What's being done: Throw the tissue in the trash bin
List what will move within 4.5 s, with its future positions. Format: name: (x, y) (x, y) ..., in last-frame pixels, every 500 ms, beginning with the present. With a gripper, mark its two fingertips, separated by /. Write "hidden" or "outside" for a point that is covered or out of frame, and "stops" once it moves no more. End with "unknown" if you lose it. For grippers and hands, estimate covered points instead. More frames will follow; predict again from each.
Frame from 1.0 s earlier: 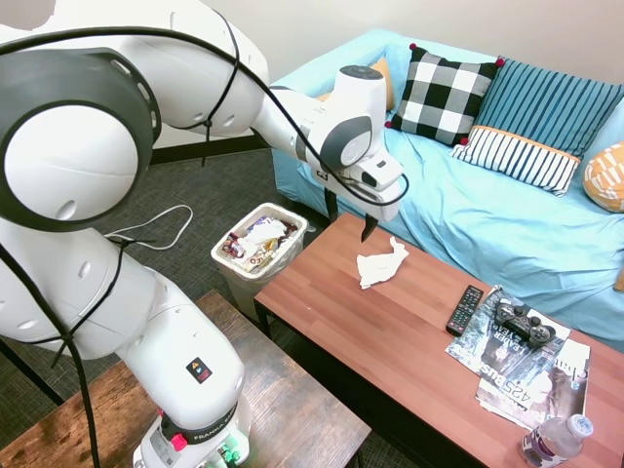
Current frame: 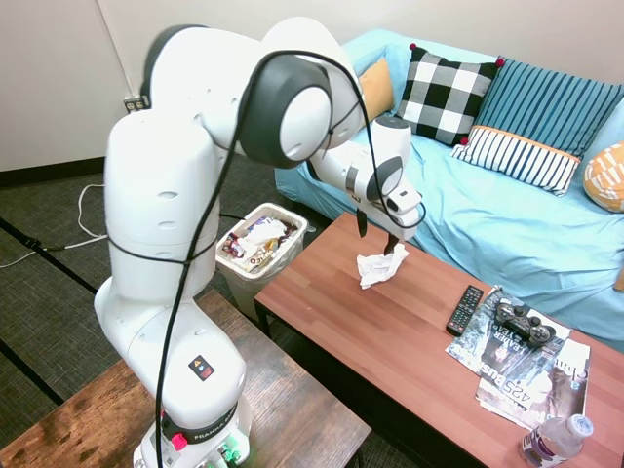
crumpled white tissue: (380, 265) (380, 265) (380, 265) (379, 265) (377, 264) (353, 249) (314, 223) (286, 213) (270, 221) (255, 229)
robot gripper: (363, 237)/(386, 255) (376, 252)/(396, 269) (379, 257)/(397, 273) (380, 259)/(394, 271) (381, 261)/(388, 268) (358, 245)/(362, 249) (320, 217)/(323, 219) (291, 205)/(295, 207) (275, 213)/(279, 215) (258, 221)/(263, 223)

